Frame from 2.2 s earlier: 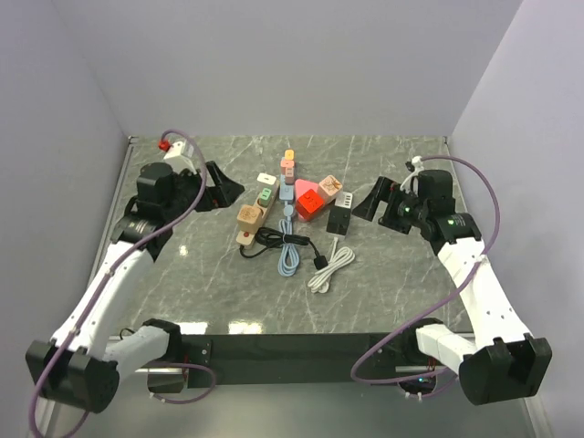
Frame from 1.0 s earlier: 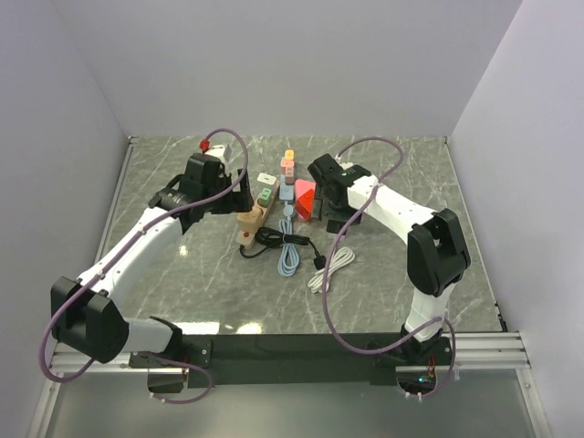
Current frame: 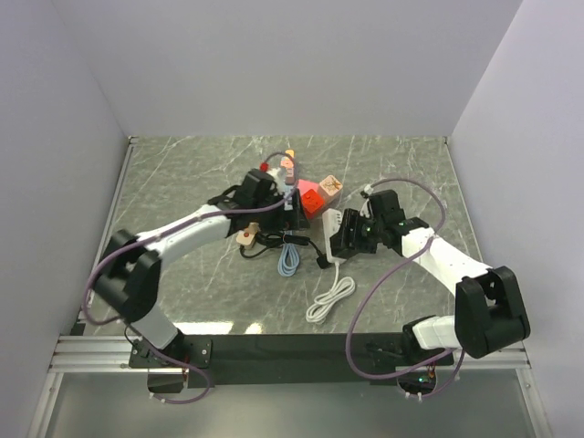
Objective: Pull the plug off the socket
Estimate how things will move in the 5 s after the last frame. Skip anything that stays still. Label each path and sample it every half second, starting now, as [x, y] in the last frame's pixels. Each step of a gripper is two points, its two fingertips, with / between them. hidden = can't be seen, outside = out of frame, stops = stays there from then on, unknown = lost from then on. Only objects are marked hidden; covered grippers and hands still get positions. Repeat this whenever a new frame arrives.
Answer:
white power strip: [333, 235] [325, 232] [323, 233] [307, 236] [248, 224] [183, 206] [155, 246] [145, 249] stops
black cube plug: [345, 242] [338, 240] [342, 235] [367, 226] [414, 228] [448, 252] [443, 254] [437, 247] [429, 237] stops
bundled black cord: [283, 241] [283, 241] [283, 241] [274, 241] [264, 241] stops
robot's left gripper: [284, 228]/[309, 226] [309, 229]/[333, 224] [334, 224]/[342, 223] [306, 236]/[313, 236] [303, 219]/[310, 219] [176, 200]/[184, 194] [146, 250]/[156, 242] [141, 257]/[164, 235] [178, 215]/[201, 196] [220, 211]/[243, 196] [225, 210]/[248, 195]
robot's right gripper: [332, 245]/[349, 248] [326, 239]/[341, 242] [326, 238]/[340, 241] [358, 219]/[374, 224] [424, 237]/[441, 250] [446, 250]/[458, 266] [440, 248]/[454, 266] [436, 240]/[456, 263] [368, 205]/[395, 220] [307, 186]/[332, 200] [297, 202]/[318, 216]

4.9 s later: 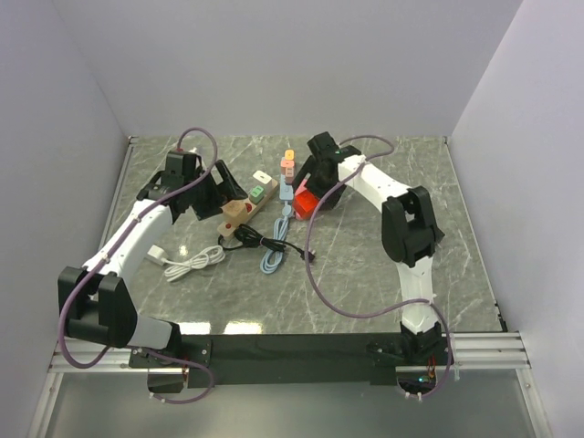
pink triangular socket: [308, 195] [310, 213] [311, 230] [317, 224] [325, 220] [332, 213] [336, 211] [332, 206] [294, 220] [297, 225] [298, 229]
red cube plug: [307, 203] [317, 220] [327, 238] [332, 236] [340, 232] [351, 224] [356, 222] [365, 216] [377, 227] [411, 240] [411, 262]
peach patterned cube plug: hidden hidden hidden [335, 208] [342, 203] [351, 193] [355, 191] [350, 188] [311, 204] [314, 210] [317, 212]
robot's left gripper: [223, 210]/[246, 195] [240, 217]/[264, 204] [288, 225]/[312, 218] [310, 223]/[321, 219] [310, 220]/[323, 216] [319, 211]/[331, 206] [323, 208]/[335, 204] [306, 206]/[319, 202] [283, 216]/[297, 213] [287, 221]/[299, 217] [288, 225]/[301, 221]
robot's right gripper: [296, 194]/[319, 209] [303, 209]/[320, 218] [314, 239]/[331, 246] [318, 230]/[332, 239] [327, 226]/[340, 237] [340, 218]/[353, 228] [344, 217]/[357, 227] [359, 206]/[374, 216] [372, 215]/[388, 226] [407, 231]/[429, 247] [369, 198]/[392, 215]

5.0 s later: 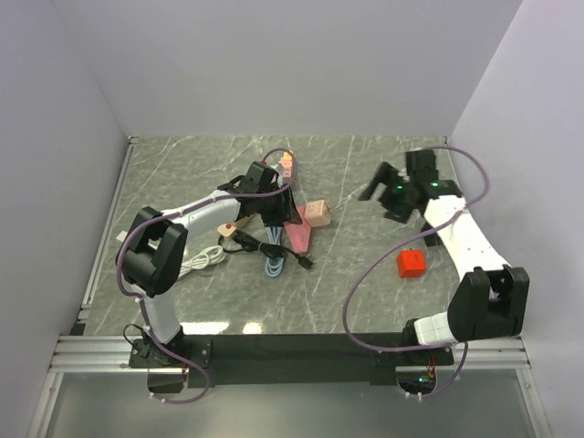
white power strip: [141, 244] [141, 244] [141, 244] [141, 244] [144, 248] [144, 248] [142, 255] stops
pink triangular socket: [298, 229] [303, 232] [307, 234] [287, 225] [225, 171] [175, 216] [156, 235] [162, 232] [172, 222] [176, 220] [176, 219]
peach patterned cube plug: [318, 213] [323, 216] [328, 219] [367, 214] [401, 227] [413, 237] [411, 240] hidden [410, 240] [410, 240] hidden
light blue power strip: [285, 183] [285, 183] [285, 183] [285, 183] [285, 183] [285, 183] [285, 183] [285, 183] [286, 183] [288, 183] [315, 190]
small dusty pink plug: [287, 174] [287, 174] [287, 174] [287, 174] [287, 174] [287, 174] [287, 174] hidden hidden hidden [319, 183]
small salmon plug: [286, 165] [286, 165] [286, 165] [286, 165] [286, 165] [286, 165] [286, 165] [286, 165] [286, 165] [287, 164] [316, 175]
small yellow plug: [287, 155] [287, 155] [287, 155] [287, 155] [287, 155] [287, 155] [287, 155] [287, 155] [287, 155] [287, 155] [313, 165]
bundled black cord: [262, 248] [262, 248] [262, 248] [262, 248] [262, 248] [262, 248] [262, 248] [262, 248] [263, 248] [264, 249] [289, 253]
robot's left gripper: [288, 225]/[301, 222] [297, 228]/[310, 225] [295, 229]/[307, 226] [280, 226]/[292, 223] [241, 181]/[252, 175] [157, 221]/[166, 209] [138, 243]/[153, 219] [155, 230]/[171, 204] [163, 221]/[182, 198] [171, 220]/[189, 200] [237, 211]/[257, 199]
robot's right gripper: [361, 198]/[384, 214] [317, 206]/[337, 219] [317, 209]/[330, 219] [355, 204]/[367, 216] [398, 219]/[413, 231] [408, 225]/[426, 242] [410, 203]/[431, 225] [290, 198]/[317, 202] [263, 233]/[287, 231] [286, 237]/[287, 237] [322, 249]/[325, 249]

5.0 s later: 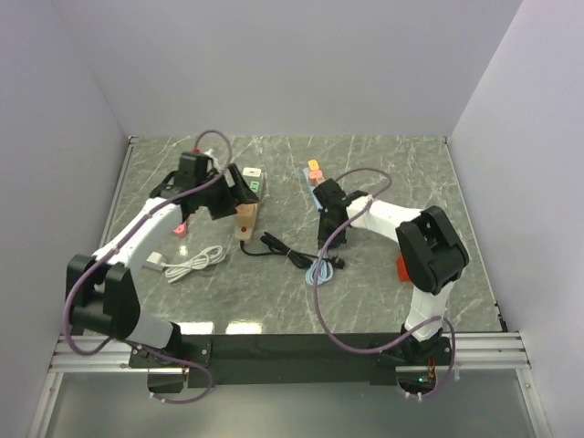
pink triangular socket: [176, 219] [167, 210] stops
light blue power strip: [315, 190] [311, 210] [311, 215] [311, 215] [311, 216] [309, 218] [302, 218] [299, 218] [296, 218] [292, 219] [291, 220]
small dusty pink plug: [319, 183] [314, 202] hidden hidden hidden [320, 216] [316, 219] [315, 220] [311, 221] [307, 224] [305, 224]
small salmon plug: [316, 175] [312, 193] hidden hidden hidden hidden hidden hidden hidden [306, 211] [302, 210]
small yellow plug: [313, 165] [314, 183] hidden hidden hidden hidden hidden hidden hidden [310, 201] [307, 202]
bundled black cord: [289, 253] [284, 266] [280, 271] [280, 271] [280, 271] [278, 273] [275, 277] stops
robot's left gripper: [237, 211]/[257, 199] [277, 232]/[295, 226] [267, 216]/[290, 205] [263, 219]/[287, 208] [267, 223]/[290, 213] [284, 238]/[309, 236] [285, 230]/[309, 228] [297, 239]/[314, 237] [298, 240]/[307, 238] [292, 242]/[300, 241] [292, 242]/[299, 241]
robot's right gripper: [321, 249]/[325, 249] [303, 275]/[308, 275] [296, 236]/[322, 238] [300, 216]/[324, 217] [306, 215]/[320, 216] [301, 217]/[313, 223] [297, 221]/[308, 227] [294, 219]/[304, 226] [292, 217]/[307, 226] [292, 210]/[310, 222] [298, 228]/[312, 238]

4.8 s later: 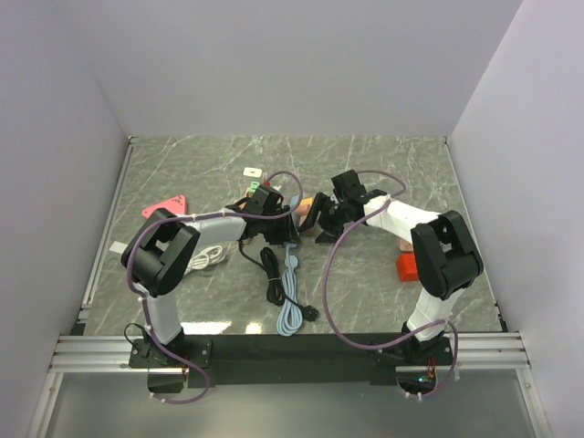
small dusty pink plug: [306, 224] [305, 224] [342, 224] [380, 223] [408, 223] hidden hidden hidden hidden hidden [417, 223]
small salmon plug: [303, 210] [300, 210] [296, 207] [291, 204] [294, 206] [302, 212] [308, 213] [308, 216] [306, 219] [308, 222] [326, 219]
small yellow plug: [308, 203] [305, 202] [300, 199] [294, 196] [298, 198] [306, 204] [313, 207] hidden hidden hidden [308, 209]
bundled black cord: [275, 277] [275, 277] [272, 276] [269, 275] [267, 276] [265, 278] [264, 280] [263, 281] stops
robot's left gripper: [292, 242]/[299, 241] [291, 243]/[298, 241] [295, 241]/[302, 239] [280, 235]/[287, 233] [283, 238]/[290, 236] [288, 242]/[295, 240] [293, 243]/[299, 242] [287, 242]/[306, 239] [295, 237]/[300, 236] stops
robot's right gripper: [299, 230]/[315, 240] [296, 226]/[304, 231] [308, 224]/[313, 229] [355, 215]/[360, 221] [390, 215]/[405, 233] [329, 200]/[346, 214] [295, 206]/[310, 217] [296, 210]/[306, 217] [297, 215]/[306, 223] [299, 217]/[308, 225] [319, 217]/[327, 225]

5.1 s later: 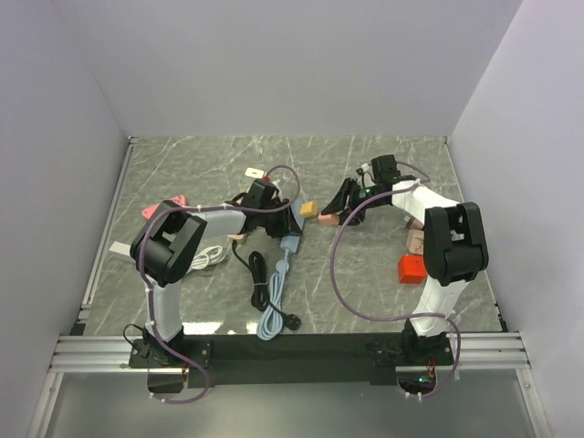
small salmon plug: [328, 219] [365, 206] [404, 221] [397, 217] hidden hidden hidden hidden hidden [400, 214] [400, 214]
small yellow plug: [308, 209] [306, 206] [304, 209] [307, 212] [309, 216] [308, 217] [308, 217] [308, 214] [319, 207] [346, 195] hidden
robot's right gripper: [321, 215]/[329, 223] [359, 202]/[367, 212] [400, 215]/[413, 227] [357, 189]/[377, 207] [304, 209]/[322, 222] [303, 213]/[309, 218] [302, 214]/[307, 218] [303, 212]/[309, 217] [304, 217]/[309, 221] [338, 204]/[343, 209] [371, 211]/[376, 217]

